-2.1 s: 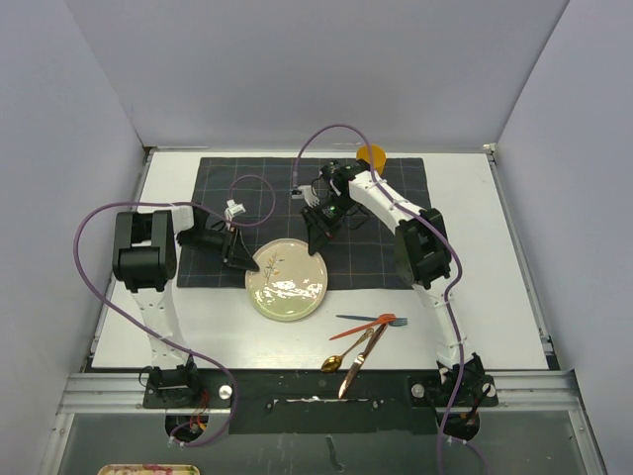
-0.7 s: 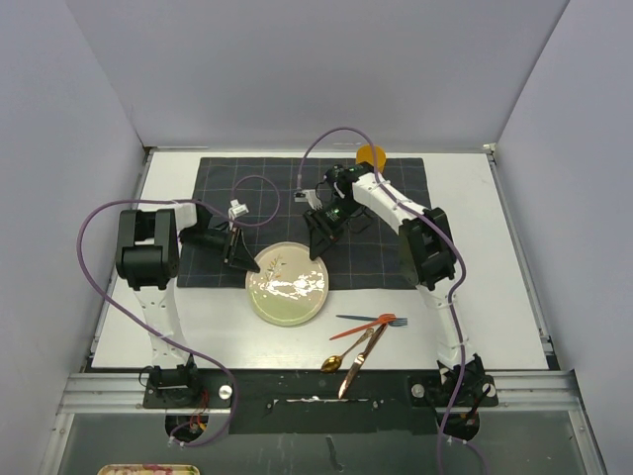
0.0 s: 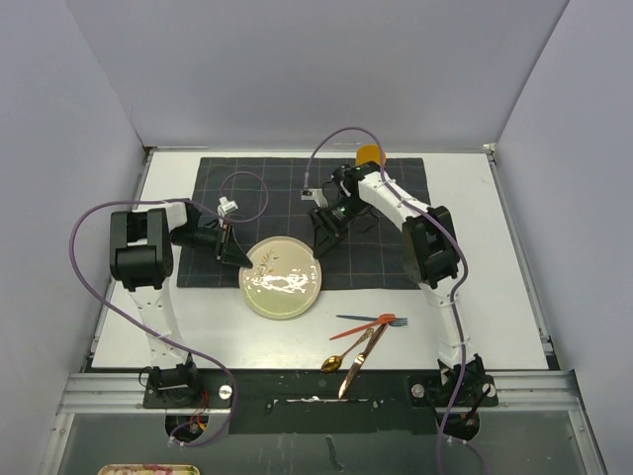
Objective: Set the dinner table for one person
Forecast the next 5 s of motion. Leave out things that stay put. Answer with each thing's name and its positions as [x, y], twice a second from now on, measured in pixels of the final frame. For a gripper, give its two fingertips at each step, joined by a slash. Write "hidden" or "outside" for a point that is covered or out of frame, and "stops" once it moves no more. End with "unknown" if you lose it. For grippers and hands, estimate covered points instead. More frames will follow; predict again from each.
cream and green plate: [280, 278] [280, 275] [279, 271] [279, 272] [278, 273] [277, 273] [276, 271] [276, 266] [277, 255] [286, 243] [291, 227]
robot's left gripper: [252, 264]/[253, 264] [253, 265]/[253, 264] [251, 258]/[251, 258] [250, 260]/[251, 260] [249, 260]/[250, 260] [248, 260]/[249, 260] [248, 258]/[248, 259] [247, 257]/[248, 258] [246, 244]/[247, 245] [255, 230]/[256, 231] [263, 218]/[263, 219]
robot's right gripper: [315, 257]/[319, 256] [319, 264]/[322, 263] [318, 265]/[322, 264] [315, 268]/[319, 267] [314, 269]/[318, 268] [310, 275]/[313, 275] [310, 273]/[312, 273] [311, 266]/[313, 266] [311, 256]/[313, 255] [319, 243]/[321, 242] [327, 230]/[329, 229]

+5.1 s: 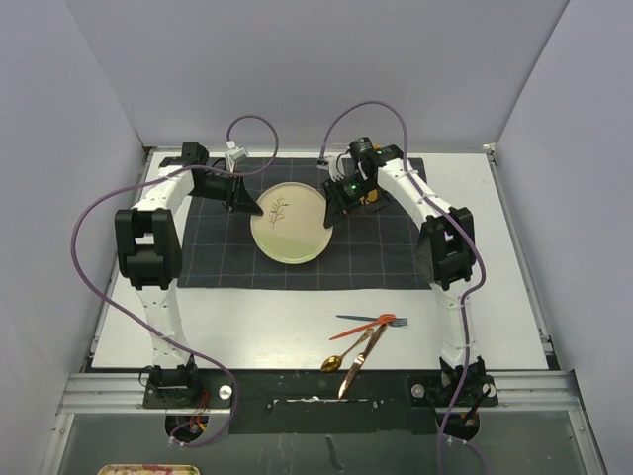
robot's right gripper: [327, 225]/[329, 224] [330, 221]/[333, 219] [332, 216]/[335, 214] stops

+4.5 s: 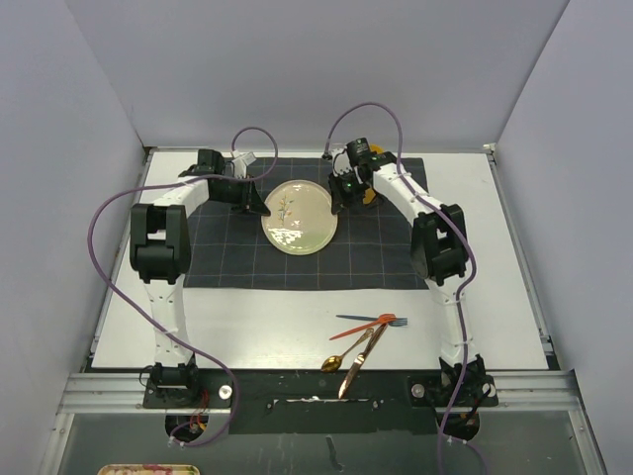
robot's right gripper: [334, 212]/[337, 211] [335, 212]/[337, 211] [335, 213]/[337, 212] [335, 215]/[337, 214] [334, 218]/[337, 217] [334, 218]/[338, 216] [336, 219]/[341, 216] [337, 230]/[343, 228] stops

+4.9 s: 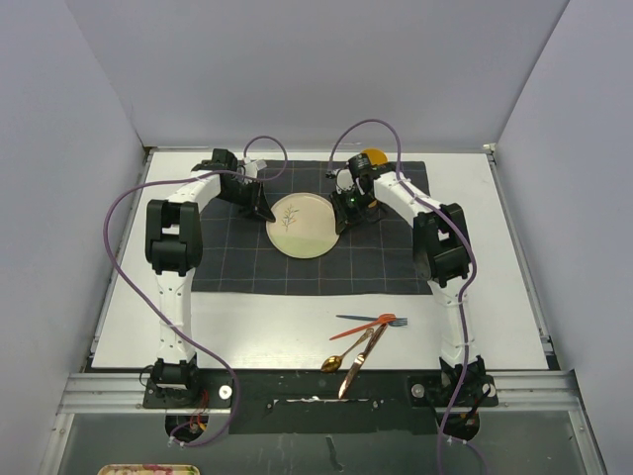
robot's right gripper: [338, 233]/[342, 231] [336, 229]/[340, 228] [336, 231]/[341, 229] [336, 233]/[341, 231] [335, 234]/[340, 232] [334, 233]/[338, 232] [335, 232]/[337, 231] [335, 232]/[337, 231] [338, 228]/[340, 228] [341, 221]/[343, 221] [343, 218]/[345, 218]

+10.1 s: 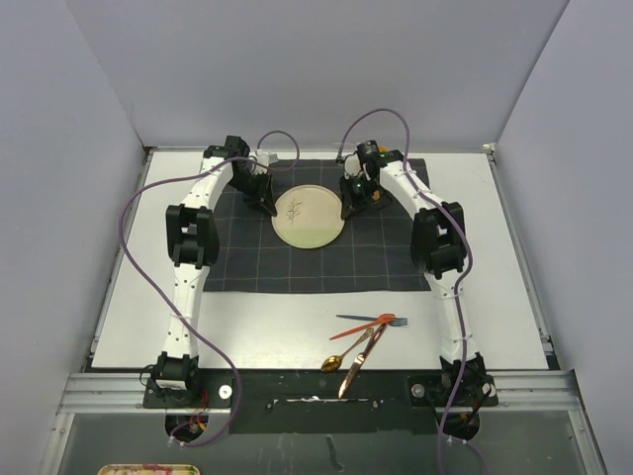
robot's left gripper: [274, 214]/[276, 214] [272, 215]/[274, 215] [271, 215]/[273, 215] [268, 213]/[276, 214] [255, 204]/[263, 205] [230, 215]/[238, 217] [220, 219]/[230, 224] [218, 225]/[224, 229] [218, 245]/[225, 249] [220, 252]/[228, 257] [222, 253]/[231, 257]
robot's right gripper: [344, 218]/[346, 217] [343, 217]/[345, 216] [343, 217]/[345, 217] [342, 216]/[344, 215] [345, 207]/[347, 206] [354, 191]/[358, 188] [388, 207]/[393, 203] [399, 250]/[404, 245] [398, 260]/[405, 254] [397, 258]/[404, 253] [387, 269]/[395, 262]

